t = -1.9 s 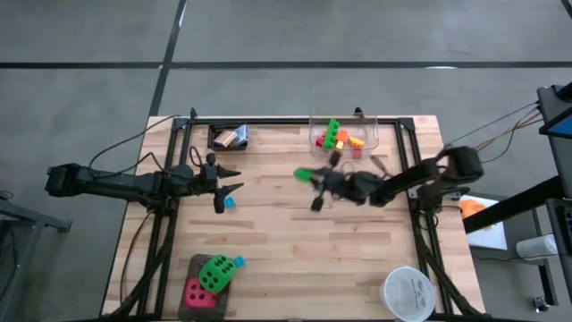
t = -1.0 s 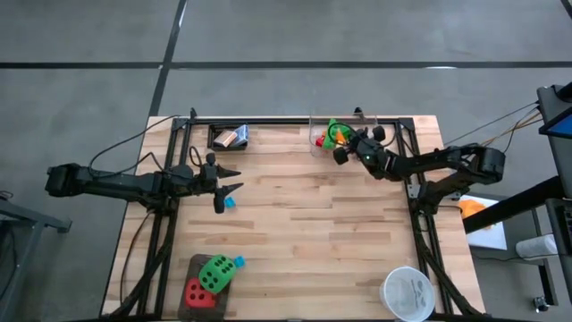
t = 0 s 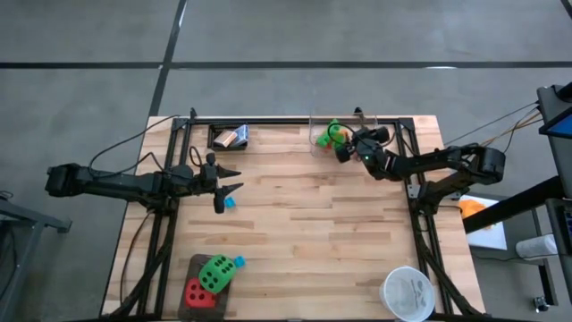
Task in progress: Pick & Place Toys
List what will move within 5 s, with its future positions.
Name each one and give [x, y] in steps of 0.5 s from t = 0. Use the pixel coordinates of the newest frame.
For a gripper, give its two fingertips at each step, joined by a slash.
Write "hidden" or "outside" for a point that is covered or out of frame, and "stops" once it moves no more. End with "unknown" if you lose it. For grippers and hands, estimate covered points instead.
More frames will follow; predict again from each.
small blue block: [230, 202] [230, 202] [230, 202] hidden hidden hidden hidden hidden hidden [239, 196] [263, 190]
robot's left gripper: [241, 174]/[244, 184] [241, 174]/[244, 184] [232, 184]/[235, 192] [233, 195]/[237, 203] [229, 194]/[234, 202] [226, 193]/[228, 202] [225, 193]/[227, 208] [224, 190]/[228, 207] [224, 194]/[227, 205] [232, 193]/[234, 200] [266, 188]/[267, 196]
robot's right gripper: [346, 133]/[360, 127] [334, 141]/[345, 132] [311, 188]/[314, 173] [310, 202]/[312, 186] [311, 204]/[313, 188] [311, 204]/[313, 188] [311, 204]/[313, 188] [311, 205]/[313, 189] [311, 204]/[313, 188] [310, 204]/[312, 188] [317, 217]/[316, 198]

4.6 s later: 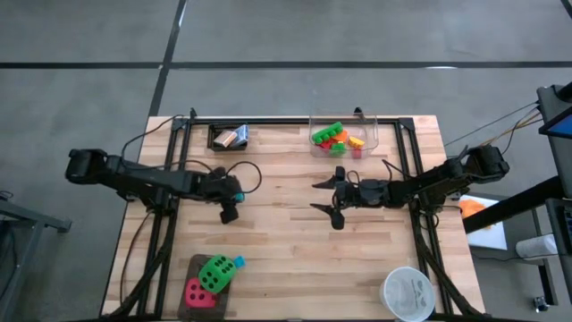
small blue block: [239, 196] [269, 189] [288, 176] [300, 159] [311, 143] [317, 137] [318, 139] [315, 141] [315, 149] stops
robot's left gripper: [237, 192]/[239, 199] [269, 187]/[270, 195] [301, 164]/[303, 171] [318, 132]/[322, 138] [315, 130]/[323, 144] [312, 133]/[320, 149] [318, 139]/[323, 156] [314, 138]/[320, 155] [313, 142]/[319, 159] [308, 151]/[311, 171] [258, 172]/[261, 194]
robot's right gripper: [310, 204]/[312, 188] [319, 220]/[319, 200] [327, 222]/[327, 201] [331, 222]/[331, 201] [331, 221]/[331, 201] [330, 222]/[331, 201] [330, 220]/[331, 200] [330, 220]/[331, 200] [330, 220]/[331, 200] [328, 222]/[328, 202] [301, 234]/[300, 215]

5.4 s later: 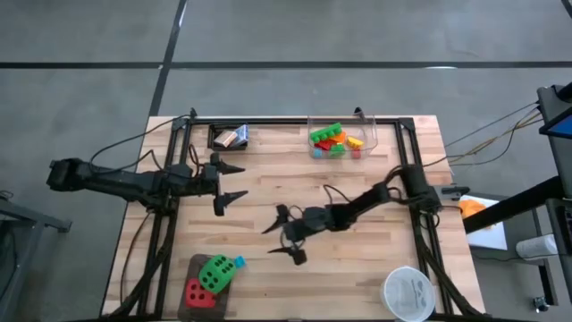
small blue block: [239, 261] [239, 261] [239, 261] [239, 261] [239, 261] [239, 261] [243, 264] [235, 276] [255, 248] [298, 223] [330, 190]
robot's right gripper: [269, 252]/[264, 235] [255, 266]/[248, 250] [247, 270]/[241, 255] [244, 271]/[237, 255] [242, 270]/[236, 254] [241, 271]/[237, 261] [246, 271]/[243, 265] [235, 282]/[231, 275] [251, 254]/[249, 246] [296, 231]/[294, 223] [328, 193]/[329, 185]

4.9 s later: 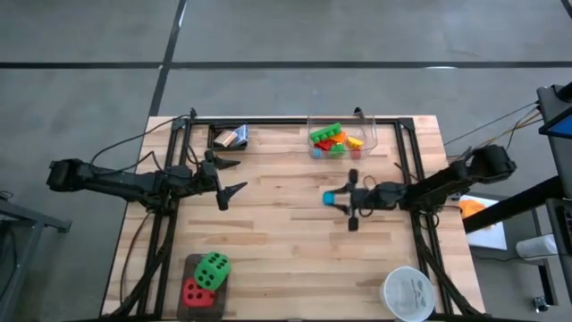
small blue block: [328, 198] [337, 159] [339, 135] [337, 134] [341, 132] [336, 131] [332, 140] stops
robot's left gripper: [241, 163]/[247, 183] [241, 163]/[247, 183] [241, 163]/[247, 183] [241, 163]/[247, 183] [240, 163]/[247, 183] [240, 163]/[247, 183] [240, 165]/[247, 184] [244, 177]/[244, 199] [229, 183]/[224, 207] [217, 183]/[212, 206] [217, 183]/[211, 206]
robot's right gripper: [323, 203]/[324, 196] [333, 155]/[338, 150] [336, 138]/[341, 134] [330, 139]/[345, 128] [336, 134]/[354, 125] [331, 134]/[349, 125] [327, 132]/[345, 122] [315, 144]/[328, 130] [305, 169]/[311, 147] [314, 183]/[314, 158] [349, 209]/[345, 183]

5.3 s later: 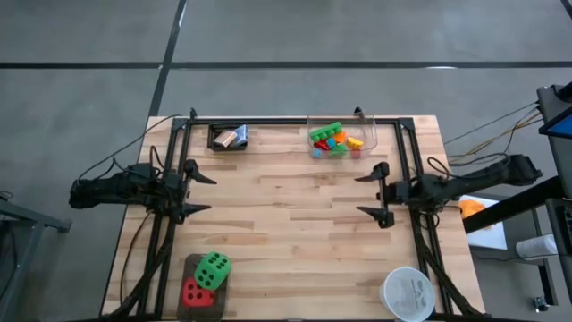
robot's left gripper: [217, 183]/[211, 207] [217, 180]/[213, 203] [226, 184]/[223, 206] stops

